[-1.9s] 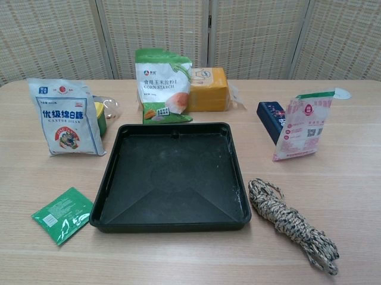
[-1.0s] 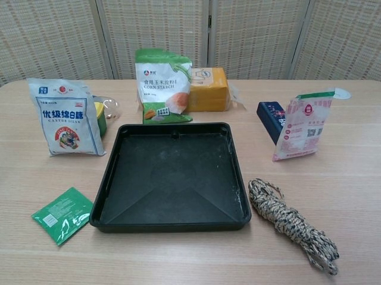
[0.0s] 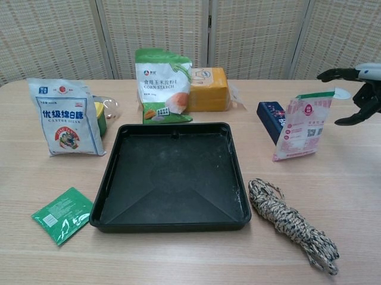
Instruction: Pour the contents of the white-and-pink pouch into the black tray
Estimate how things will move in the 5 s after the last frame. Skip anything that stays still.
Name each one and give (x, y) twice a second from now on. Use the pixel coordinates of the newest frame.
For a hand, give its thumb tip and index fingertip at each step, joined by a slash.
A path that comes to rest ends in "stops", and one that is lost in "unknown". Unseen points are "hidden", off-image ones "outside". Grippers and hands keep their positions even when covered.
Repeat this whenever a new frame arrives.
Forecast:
white-and-pink pouch: (304, 126) (298, 129) (292, 126) (280, 123) (252, 131) (253, 139) (253, 139) (253, 139) (252, 140) (242, 147) (239, 148)
robot hand: (335, 122)/(317, 78) (311, 126)/(301, 94) (299, 113)/(298, 95) (283, 105)/(287, 94) (254, 117)/(259, 106) (252, 117)/(250, 83) (281, 124)/(274, 80) (288, 144)/(276, 99) (269, 161)/(261, 118) (258, 166)/(242, 128) (256, 165)/(239, 128)

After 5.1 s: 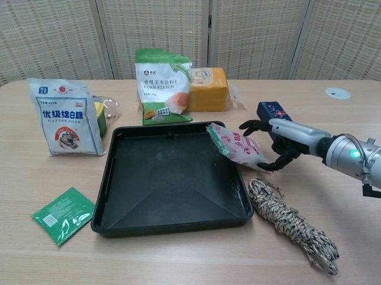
white-and-pink pouch: (239, 148) (238, 148) (238, 148) (245, 139) (246, 128) (239, 140) (239, 147) (238, 143) (235, 142) (235, 139) (228, 135)
robot hand: (257, 164)/(239, 128) (256, 169)/(239, 131) (255, 166)/(240, 140) (257, 151)/(251, 130) (258, 140)/(251, 120) (259, 147)/(243, 127) (261, 148)/(241, 135) (258, 140)/(237, 130) (255, 135)/(234, 126) (254, 130)/(234, 122) (248, 131)/(229, 120)

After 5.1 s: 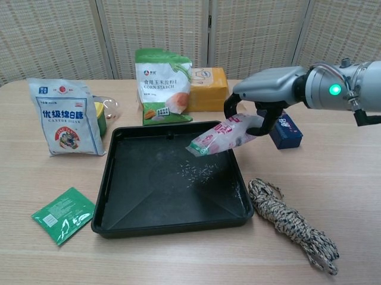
white-and-pink pouch: (227, 134) (238, 120) (254, 113) (261, 109) (268, 137) (253, 144) (248, 150) stops
robot hand: (246, 131)/(228, 120) (254, 123)/(242, 109) (268, 123)/(264, 105) (277, 122)/(273, 107) (283, 136)/(277, 125) (271, 142)/(263, 132) (267, 142)/(259, 125) (265, 137)/(257, 119) (259, 128)/(248, 109) (263, 124)/(246, 105) (298, 116)/(272, 94)

